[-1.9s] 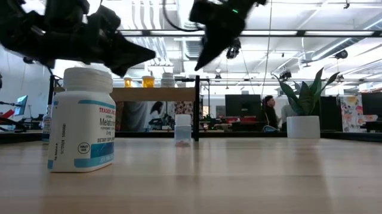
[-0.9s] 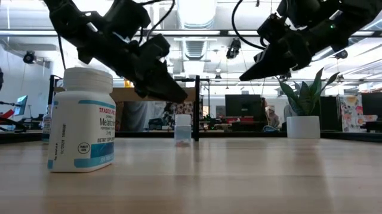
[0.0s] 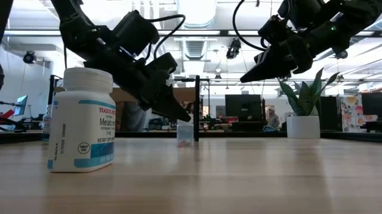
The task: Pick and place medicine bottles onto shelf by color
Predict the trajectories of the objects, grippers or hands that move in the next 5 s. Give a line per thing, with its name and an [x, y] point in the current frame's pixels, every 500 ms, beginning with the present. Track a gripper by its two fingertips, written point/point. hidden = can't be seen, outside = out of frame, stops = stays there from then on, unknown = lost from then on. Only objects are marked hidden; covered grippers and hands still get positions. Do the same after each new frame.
small clear bottle with white cap: [185, 130] [158, 78] hidden hidden hidden hidden hidden hidden hidden hidden hidden
robot's left gripper: [185, 119]/[187, 119] [157, 70]/[160, 68] [107, 58]/[112, 57] [91, 71]/[97, 72] [93, 74]/[99, 74] [97, 77]/[104, 77] [96, 77]/[105, 76] [96, 59]/[105, 57] [128, 26]/[128, 22] [135, 23]/[134, 22] [147, 32]/[146, 31]
robot's right gripper: [242, 80]/[242, 80] [243, 81]/[243, 81] [242, 81]/[242, 81] [242, 81]/[242, 81] [243, 81]/[243, 81] [244, 83]/[244, 83] [244, 83]/[244, 83] [236, 71]/[236, 71] [243, 74]/[243, 74] [294, 81]/[293, 82] [364, 57]/[357, 67]

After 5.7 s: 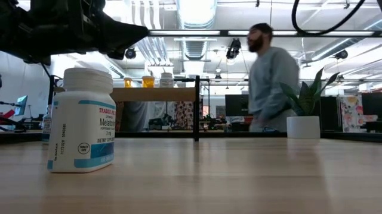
orange pill bottle: hidden hidden hidden [272, 64] [220, 95] [174, 124] [164, 129] stops
robot's left gripper: [147, 31]/[146, 30] [148, 34]/[147, 33] [148, 36]/[147, 35] [147, 38]/[147, 38] [132, 38]/[131, 37] [125, 44]/[124, 43] [125, 46]/[125, 45] [125, 46]/[125, 45] [136, 54]/[136, 53] [163, 84]/[164, 83] [166, 105]/[173, 103]
robot's right gripper: outside outside outside [361, 54]/[348, 64] [212, 84]/[208, 86] [175, 122]/[173, 121] [169, 110]/[167, 110] [176, 106]/[173, 106] [205, 77]/[204, 78] [230, 61]/[230, 61] [244, 73]/[244, 73]

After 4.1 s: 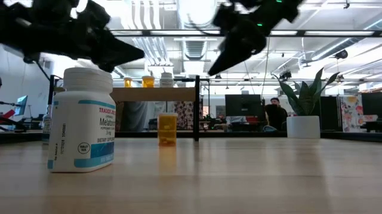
orange pill bottle: [167, 130] [167, 130] [167, 130] [167, 130] [167, 114] [155, 78] [145, 75] [146, 80] stops
robot's left gripper: [144, 55]/[143, 54] [166, 87]/[168, 85] [167, 109]/[174, 108] [165, 117]/[173, 118] [168, 107]/[173, 107] [150, 48]/[156, 45] [143, 74]/[150, 73] [144, 75]/[151, 74] [143, 75]/[152, 74] [147, 61]/[155, 60] [119, 56]/[116, 53]
robot's right gripper: [211, 75]/[210, 75] [235, 63]/[235, 63] [244, 73]/[244, 73] [245, 73]/[245, 73] stops

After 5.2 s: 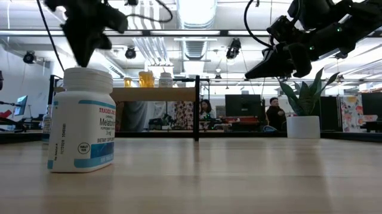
white bottle with blue label: [53, 125] [53, 125] [37, 125] [13, 124] [13, 124] [14, 124] [27, 123] [72, 120] [117, 117] [130, 119] [135, 122]
robot's left gripper: [84, 67]/[82, 66] [69, 94]/[55, 92] [63, 107]/[42, 108] [46, 104]/[22, 100] [34, 108]/[3, 100] [21, 112]/outside [30, 113]/[11, 109] [63, 103]/[53, 99] [109, 105]/[116, 100] [117, 112]/[124, 107] [124, 112]/[131, 105]

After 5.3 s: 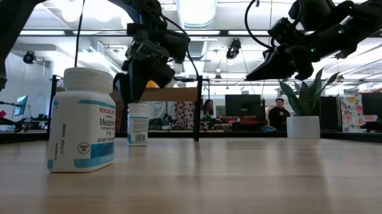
white bottle with blue label: [138, 124] [138, 124] [138, 124] [137, 124] [137, 124] [149, 103] [164, 76] [175, 57] [171, 67] [169, 74] [168, 76]
robot's left gripper: [126, 109]/[133, 101] [136, 84]/[129, 76] [143, 100]/[129, 98] [143, 105]/[129, 103] [140, 110]/[120, 109] [147, 112]/[129, 113] [148, 101]/[139, 100] [171, 45]/[171, 41] [168, 55]/[169, 53] [165, 68]/[166, 66] [165, 71]/[166, 69]

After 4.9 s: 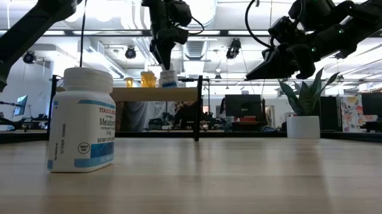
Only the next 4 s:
robot's left gripper: [164, 71]/[166, 69] [164, 72]/[166, 71] [164, 73]/[167, 72] [164, 73]/[167, 72] [166, 59]/[169, 58] [161, 62]/[164, 62] [156, 68]/[156, 68] [158, 72]/[158, 72] [159, 76]/[159, 76]

